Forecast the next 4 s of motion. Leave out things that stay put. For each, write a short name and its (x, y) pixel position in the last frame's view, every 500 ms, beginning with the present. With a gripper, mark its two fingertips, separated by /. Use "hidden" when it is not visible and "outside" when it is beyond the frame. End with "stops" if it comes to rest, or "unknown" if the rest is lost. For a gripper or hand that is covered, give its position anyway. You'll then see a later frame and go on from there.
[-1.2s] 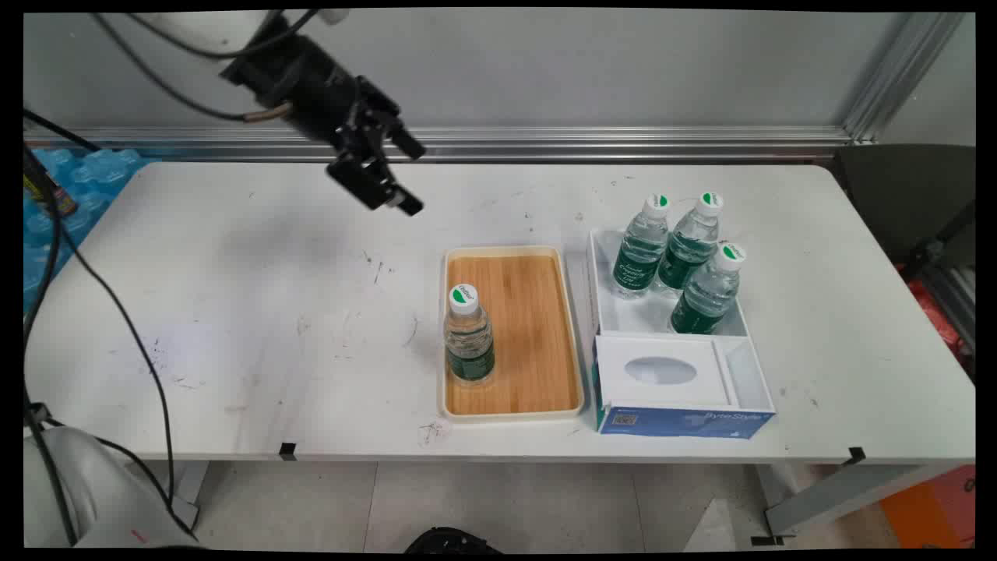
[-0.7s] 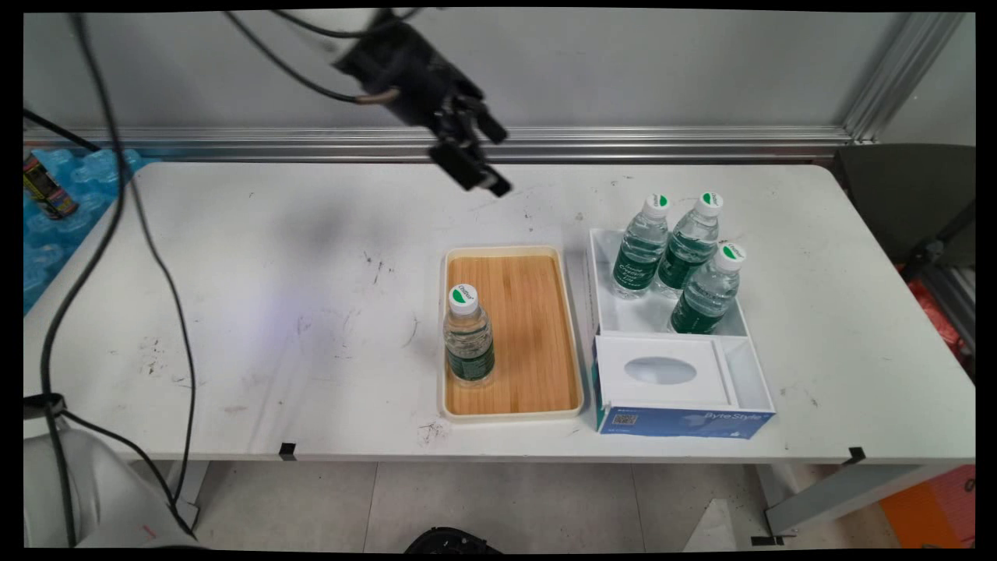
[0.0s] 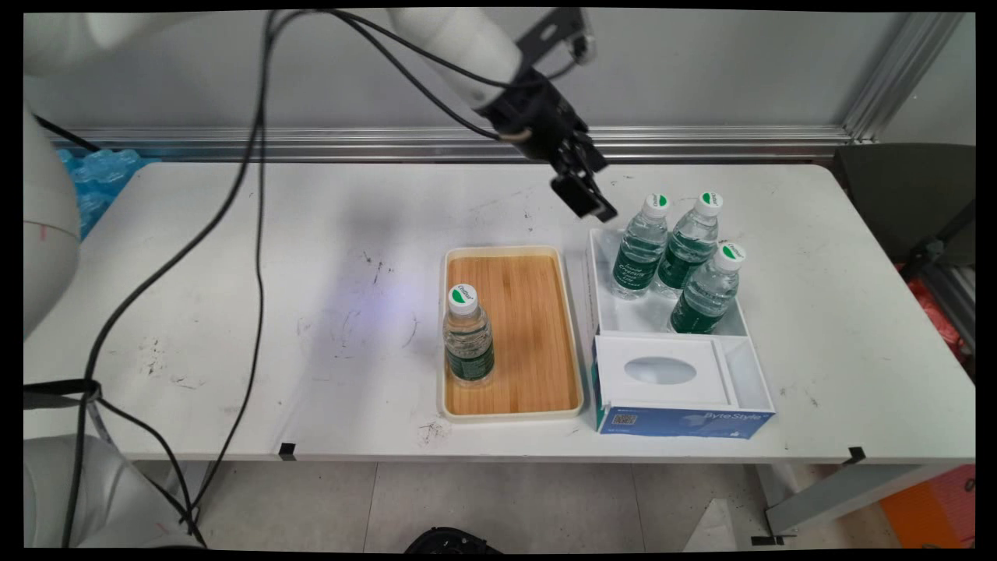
water bottle with green label: (640, 249) (640, 249) (640, 248) (643, 247) (648, 230) (625, 201) (582, 194) (544, 205) (541, 224)
black robot gripper: (611, 217)/(603, 167) (636, 239)/(628, 192) (650, 250)/(644, 210) (659, 252)/(653, 218) (665, 236)/(659, 204) (641, 206)/(636, 173) (597, 197)/(593, 164) (558, 210)/(555, 176) (553, 228)/(550, 195)

